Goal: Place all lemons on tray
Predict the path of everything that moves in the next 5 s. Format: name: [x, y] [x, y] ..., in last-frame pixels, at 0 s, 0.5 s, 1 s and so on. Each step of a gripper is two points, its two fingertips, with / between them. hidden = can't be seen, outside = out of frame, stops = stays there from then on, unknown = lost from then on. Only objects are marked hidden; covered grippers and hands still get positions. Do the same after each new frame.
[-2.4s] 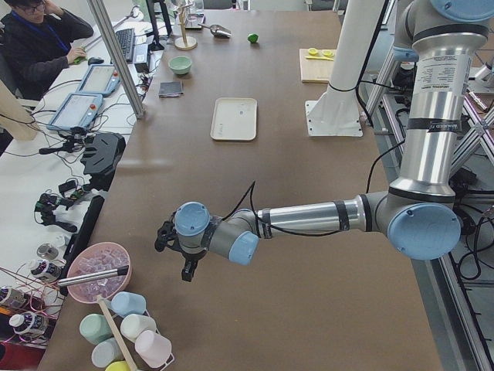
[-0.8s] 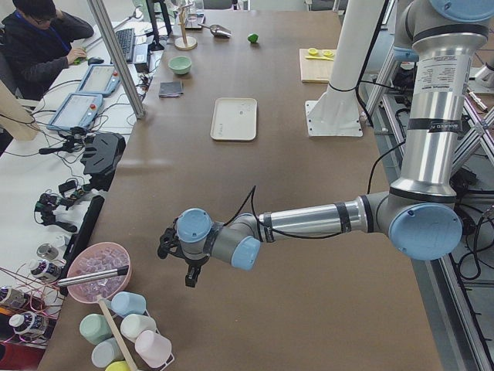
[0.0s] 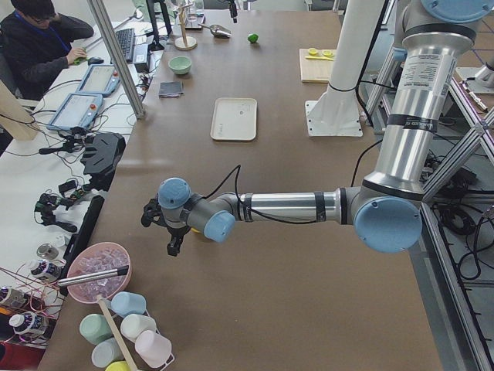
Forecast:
yellow lemon: [200, 223] [200, 223] [200, 223] [200, 224] [200, 224] [200, 219] [198, 192] [199, 168] [213, 154] [226, 140] [238, 128]
robot's left gripper: [177, 251]/[186, 228] [173, 225]/[185, 205] [185, 221]/[197, 202] [188, 229]/[200, 210] [193, 234]/[205, 216] [198, 234]/[207, 218] [198, 213]/[204, 199] [205, 171]/[206, 158] [224, 140]/[223, 128] [238, 133]/[236, 121] [237, 132]/[235, 116]
robot's right gripper: [232, 20]/[229, 15] [231, 28]/[228, 23] [232, 30]/[229, 24] stops

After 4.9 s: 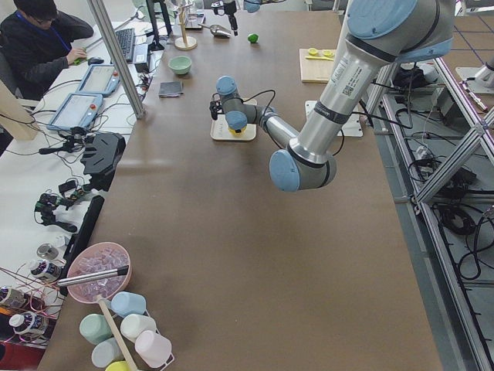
green lime: [253, 38] [253, 38] [253, 38] [253, 38] [253, 38] [253, 38] [253, 38] [253, 38] [251, 38] [247, 40] [240, 50]
robot's left gripper: [238, 132]/[237, 117] [215, 137]/[212, 120] [185, 178]/[188, 160] [182, 205]/[189, 186] stops
robot's right gripper: [233, 33]/[230, 27] [233, 33]/[230, 27] [233, 34]/[230, 27] [240, 35]/[233, 27] [254, 31]/[247, 25] [256, 32]/[251, 25] [250, 34]/[246, 27] [249, 36]/[246, 29] [249, 38]/[246, 32] [245, 39]/[243, 35] [231, 43]/[229, 39]

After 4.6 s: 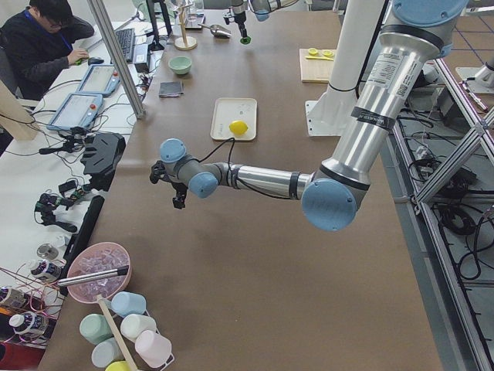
green lime: [245, 40] [237, 54] [229, 67] [234, 84] [237, 97] [235, 103] stops
robot's left gripper: [183, 207]/[190, 188] [183, 206]/[190, 187] [182, 204]/[190, 185] [183, 204]/[190, 185] [183, 203]/[190, 185] [183, 203]/[190, 184] [183, 203]/[190, 185] [182, 204]/[189, 185] [178, 208]/[184, 188] [175, 238]/[183, 214] [186, 271]/[192, 242]
robot's right gripper: [241, 39]/[239, 35] [228, 47]/[227, 42] [225, 67]/[224, 62] [229, 89]/[229, 84] [232, 99]/[231, 94] [230, 103]/[229, 94] [223, 95]/[224, 86] [212, 64]/[213, 57] [221, 31]/[219, 25] [236, 11]/[235, 5] [243, 8]/[242, 3]

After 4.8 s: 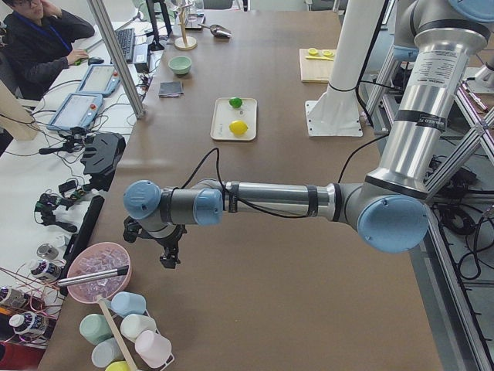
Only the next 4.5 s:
robot's left gripper: [178, 261]/[184, 234] [200, 278]/[205, 249] [212, 287]/[216, 258] [209, 288]/[215, 259] [206, 284]/[213, 256] [205, 283]/[212, 254] [205, 282]/[212, 253] [203, 280]/[210, 252] [200, 278]/[208, 249] [199, 277]/[207, 249]

